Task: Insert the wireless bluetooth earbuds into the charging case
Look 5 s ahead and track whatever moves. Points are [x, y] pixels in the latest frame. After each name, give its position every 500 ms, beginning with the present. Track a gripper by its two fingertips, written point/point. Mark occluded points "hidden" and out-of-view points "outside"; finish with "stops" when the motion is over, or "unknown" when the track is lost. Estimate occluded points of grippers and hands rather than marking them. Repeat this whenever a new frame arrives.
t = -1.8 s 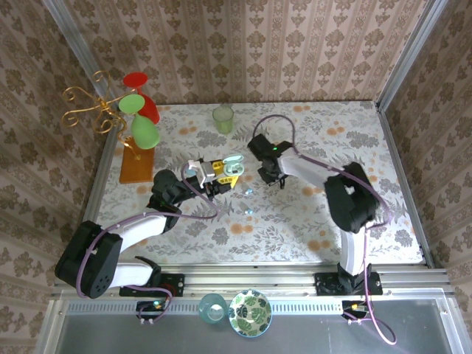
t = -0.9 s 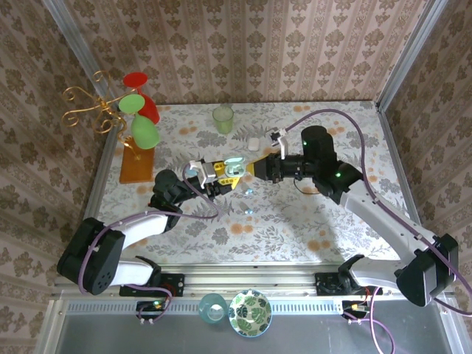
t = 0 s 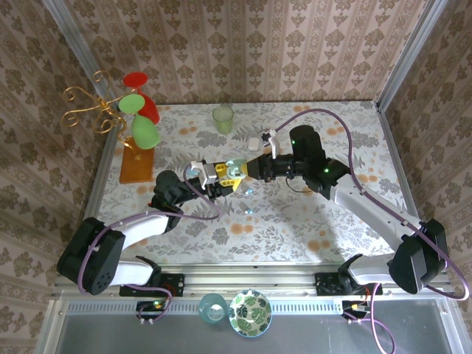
mint green charging case: [236, 169] [236, 169] [236, 168] [236, 167] [236, 167] [236, 168] [236, 170] [234, 168] [234, 164] [243, 161] [271, 162]
robot's left gripper: [236, 169]/[239, 178] [236, 169]/[239, 178] [236, 169]/[239, 178] [236, 169]/[239, 178] [236, 168]/[239, 177] [236, 169]/[239, 178] [236, 169]/[239, 178] [235, 166]/[238, 175] [232, 162]/[236, 171] [228, 159]/[239, 182] [220, 167]/[236, 189]
robot's right gripper: [242, 167]/[244, 166] [242, 167]/[244, 166] [241, 167]/[245, 165] [241, 166]/[243, 165] [241, 167]/[246, 164] [244, 158]/[254, 153] [239, 155]/[252, 153] [240, 162]/[249, 168] [235, 164]/[236, 167] [247, 158]/[248, 161] [273, 157]/[276, 160]

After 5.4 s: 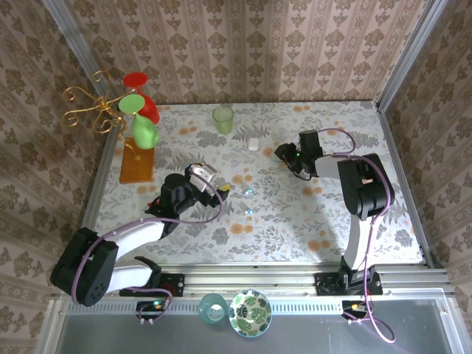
robot's left gripper: [207, 168]/[227, 184] [178, 165]/[202, 169] [179, 168]/[201, 171] [184, 171]/[200, 173] [198, 175]/[211, 178] [187, 167]/[209, 172] [191, 167]/[208, 171] [201, 171]/[215, 176] [215, 172]/[229, 179] [218, 171]/[227, 176] [223, 170]/[229, 174]
robot's right gripper: [277, 152]/[283, 159] [277, 151]/[292, 159] [265, 160]/[282, 164] [265, 160]/[282, 165] [266, 160]/[283, 164] [266, 162]/[283, 166] stops

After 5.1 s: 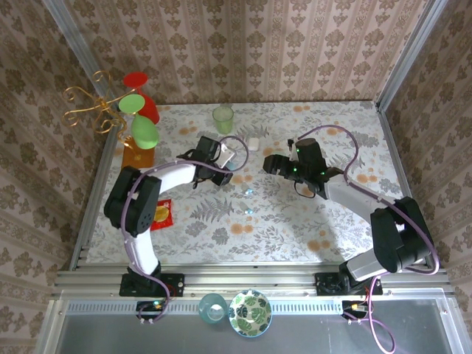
blue charging case: [230, 166] [237, 169] [243, 172] [246, 170] [244, 161] [243, 153] [243, 151] [243, 151] [244, 151] [242, 159] [242, 163]
robot's left gripper: [223, 172]/[229, 176] [232, 174]/[237, 181] [243, 173]/[246, 181] [241, 168]/[247, 181] [232, 143]/[245, 160] [239, 145]/[249, 159] [239, 145]/[249, 159] [241, 147]/[249, 158] [243, 149]/[248, 157] [239, 157]/[242, 165] [244, 166]/[244, 174]
robot's right gripper: [266, 163]/[282, 167] [256, 164]/[269, 170] [246, 166]/[251, 172] [247, 164]/[249, 167] [250, 147]/[250, 151] [246, 145]/[245, 149] [247, 145]/[246, 148] [246, 145]/[245, 149] [247, 141]/[245, 151] [259, 148]/[268, 148] [248, 174]/[259, 159]

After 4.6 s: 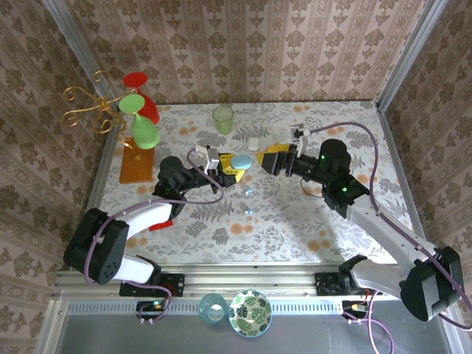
blue charging case: [241, 161] [242, 163] [243, 165] [244, 168] stops
robot's left gripper: [240, 161]/[243, 169] [244, 166]/[244, 174] [245, 166]/[245, 175] [246, 170]/[246, 178] [246, 170]/[246, 179] [245, 170]/[246, 178] [244, 167]/[244, 176] [244, 169]/[244, 178] [246, 173]/[246, 182] [247, 169]/[246, 183] [247, 165]/[247, 184]
robot's right gripper: [258, 154]/[269, 149] [247, 174]/[259, 159] [248, 172]/[260, 158] [249, 163]/[262, 151] [251, 158]/[266, 148] [252, 158]/[267, 149] [253, 157]/[267, 146] [250, 165]/[257, 155] [248, 164]/[249, 164] [250, 163]/[251, 162] [250, 161]/[251, 160]

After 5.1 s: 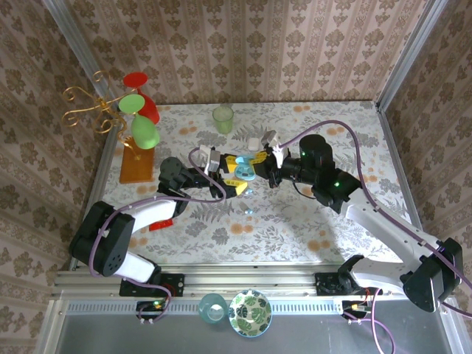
blue charging case: [246, 168] [245, 168] [245, 168] [238, 162] [232, 157] [230, 156] [228, 155] [226, 153] [224, 153] [216, 149] [206, 142]
robot's left gripper: [247, 166]/[247, 183] [247, 168]/[247, 181] [247, 170]/[247, 179] [242, 164]/[243, 173] [234, 160]/[236, 168] [232, 158]/[235, 166] [230, 157]/[233, 166] [228, 156]/[231, 164] [226, 156]/[229, 164] [219, 152]/[223, 159] [207, 145]/[213, 151]
robot's right gripper: [250, 161]/[250, 161] [249, 162]/[249, 161] [249, 162]/[249, 161] [247, 166]/[258, 151] [269, 159]/[285, 154] [256, 186]/[269, 187] [243, 192]/[254, 194] [238, 187]/[250, 190] [240, 185]/[250, 187] [238, 183]/[247, 183] [241, 185]/[251, 182]

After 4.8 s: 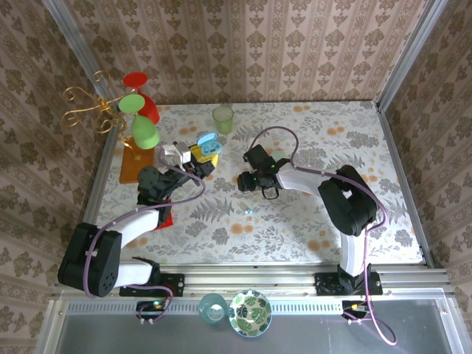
blue charging case: [209, 144] [200, 140] [195, 139] [196, 139] [196, 139] [196, 139] [197, 141] [208, 146] [219, 153] [229, 159] [239, 165]
blue earbud: [249, 192] hidden hidden hidden hidden hidden hidden hidden hidden hidden [243, 164]
robot's left gripper: [211, 147]/[216, 154] [201, 143]/[207, 149] [196, 142]/[204, 148] [197, 142]/[204, 148] [197, 142]/[204, 148] [197, 142]/[204, 148] [198, 143]/[205, 149] [208, 149]/[214, 155] [222, 154]/[227, 161] [236, 163]/[238, 171] [240, 167]/[242, 176]
robot's right gripper: [242, 184]/[252, 183] [238, 183]/[245, 178] [242, 186]/[246, 182] [243, 186]/[246, 183] [243, 188]/[248, 183] [244, 188]/[248, 184] [248, 185]/[251, 182] [259, 174]/[263, 174] [260, 168]/[263, 170] [250, 161]/[253, 161] [245, 162]/[247, 161]

